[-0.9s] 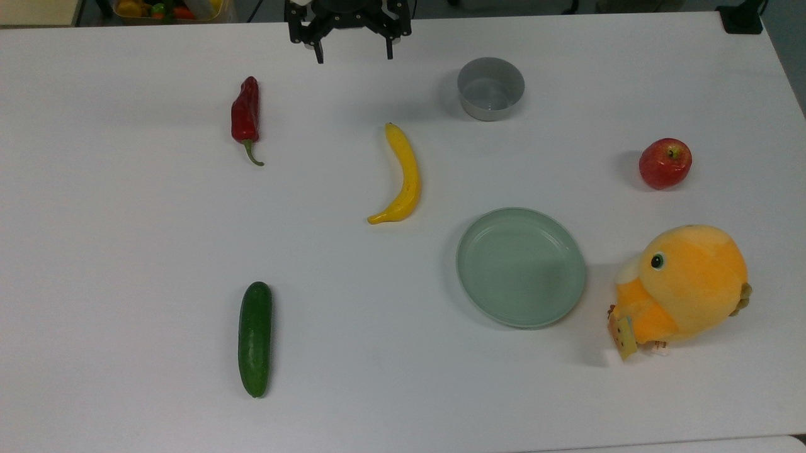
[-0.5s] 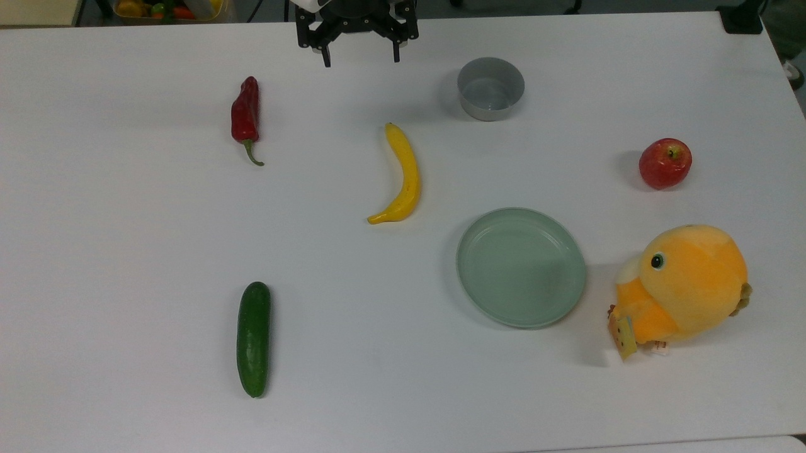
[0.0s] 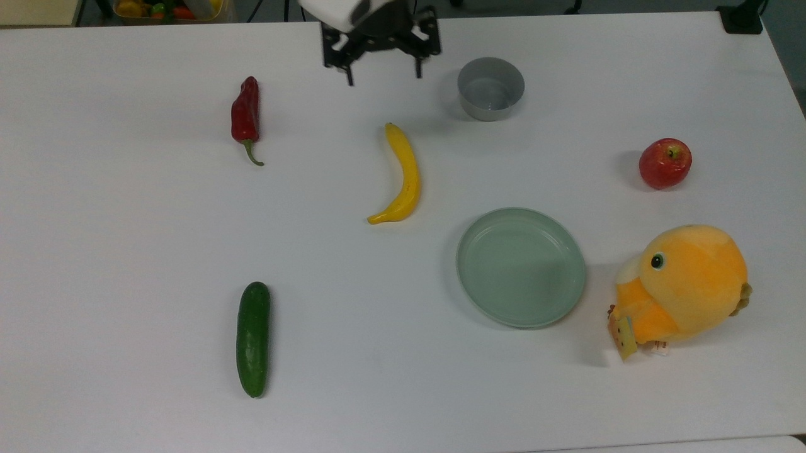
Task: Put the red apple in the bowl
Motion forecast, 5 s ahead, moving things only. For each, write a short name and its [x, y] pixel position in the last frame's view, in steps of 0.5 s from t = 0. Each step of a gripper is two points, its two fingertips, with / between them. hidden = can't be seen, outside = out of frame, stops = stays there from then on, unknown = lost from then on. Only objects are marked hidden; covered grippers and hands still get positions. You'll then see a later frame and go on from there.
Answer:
red apple: [665, 164] [665, 164] [665, 164] [665, 164] [665, 164] [665, 164] [668, 166] [646, 142] [536, 72] [501, 69] [485, 76]
gripper: [355, 82]/[416, 75] [487, 119]/[547, 107] [598, 147]/[648, 128] [638, 168]/[680, 147] [655, 171]/[695, 148] [653, 174]/[691, 151] [656, 177]/[684, 160] [641, 153]/[674, 138] [522, 88]/[553, 75] [470, 66]/[499, 49] [475, 91]/[502, 74]

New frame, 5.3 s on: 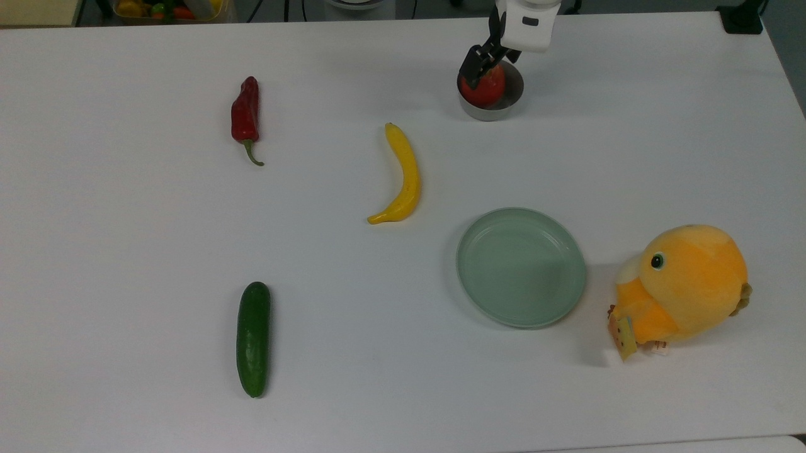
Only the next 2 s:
gripper: [473, 91]/[508, 68] [474, 87]/[515, 69] [411, 79]/[470, 82] [331, 78]/[391, 87] [307, 91]/[366, 102]

